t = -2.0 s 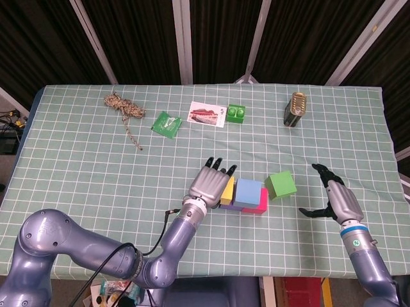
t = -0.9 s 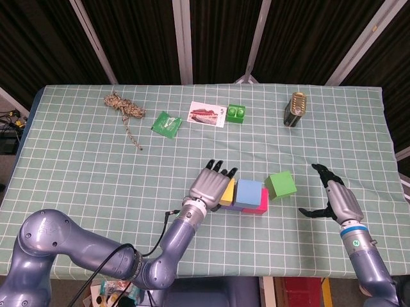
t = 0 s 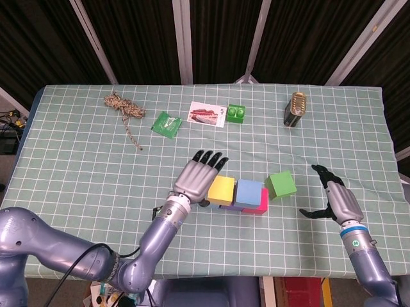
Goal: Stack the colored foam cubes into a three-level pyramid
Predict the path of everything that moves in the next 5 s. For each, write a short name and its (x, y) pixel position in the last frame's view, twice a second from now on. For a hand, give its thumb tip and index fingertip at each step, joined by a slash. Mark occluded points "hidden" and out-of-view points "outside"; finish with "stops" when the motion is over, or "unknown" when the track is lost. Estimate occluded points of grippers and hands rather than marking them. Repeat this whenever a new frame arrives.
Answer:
left robot hand: (209, 202)/(227, 159) (167, 194)/(183, 148) (104, 211)/(104, 162) (88, 206)/(83, 155) (89, 205)/(83, 155) (90, 205)/(83, 154) stops
right robot hand: (300, 210)/(312, 166) (300, 209)/(311, 166) (302, 207)/(310, 164) (305, 198)/(304, 155) (305, 196)/(299, 155) (301, 195)/(291, 156) (295, 196)/(284, 157) (291, 198)/(279, 159) (290, 200)/(277, 161) (288, 202)/(274, 163) (285, 202)/(272, 163)

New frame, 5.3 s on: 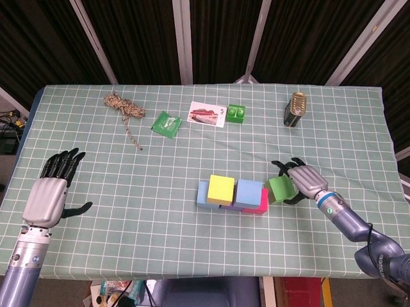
green foam cube: (280, 190) (286, 184) (304, 184) (320, 191) (326, 201) (325, 210) stops
right robot hand: (284, 201)/(272, 162) (288, 194)/(279, 156) (306, 194)/(299, 154) (321, 202)/(317, 161) (327, 211)/(324, 171) (325, 221)/(323, 180) (325, 224)/(322, 184) (326, 223)/(322, 183) (324, 225)/(321, 185) (324, 221)/(321, 183) (325, 219)/(322, 181)

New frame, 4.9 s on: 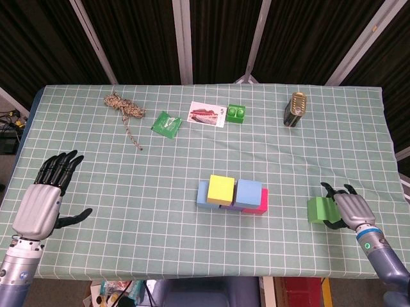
green foam cube: (324, 210) (331, 195) (335, 176) (310, 171) (281, 170) (269, 170) (270, 171) (264, 176) (255, 179) (246, 182) (243, 183)
right robot hand: (324, 221)/(321, 183) (331, 207)/(331, 167) (335, 189)/(335, 146) (312, 185)/(306, 139) (283, 183)/(273, 138) (269, 183)/(263, 137) (270, 183)/(268, 138) (263, 187)/(265, 143) (254, 191)/(256, 146) (245, 193)/(247, 149) (241, 194)/(243, 150)

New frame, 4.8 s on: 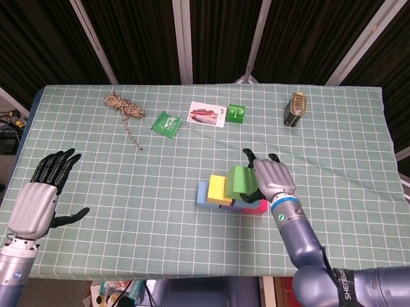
right robot hand: (241, 194)/(243, 150) (240, 194)/(243, 150) (240, 195)/(243, 151) (240, 195)/(243, 151) (241, 196)/(243, 152) (240, 196)/(243, 152) (239, 197)/(242, 153) (237, 198)/(240, 154) (235, 198)/(238, 155) (232, 200)/(233, 157) (230, 200)/(229, 158)

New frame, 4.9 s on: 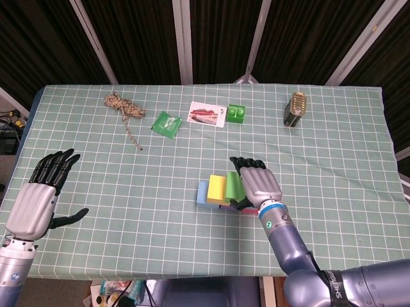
right robot hand: (231, 200)/(230, 158) (229, 202)/(226, 159) (226, 205)/(221, 162) (226, 204)/(220, 162) (225, 205)/(218, 162) (224, 203)/(218, 161) (223, 202)/(218, 160) (222, 200)/(217, 158) (222, 200)/(217, 159) (221, 204)/(216, 162) (227, 204)/(220, 162)

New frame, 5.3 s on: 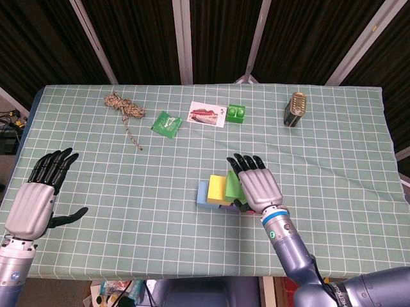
left robot hand: (87, 208)/(78, 154) (88, 208)/(79, 155) (87, 209)/(78, 155) (86, 209)/(77, 155) (86, 209)/(78, 155) (95, 208)/(90, 155) (116, 205)/(119, 153) (158, 198)/(167, 147) (183, 198)/(195, 150) (199, 201)/(211, 155) (208, 206)/(221, 159)
right robot hand: (234, 201)/(227, 158) (241, 206)/(233, 164) (240, 207)/(231, 166) (258, 206)/(249, 166) (270, 202)/(262, 161) (295, 200)/(294, 158) (310, 205)/(316, 163) (312, 204)/(321, 162) stops

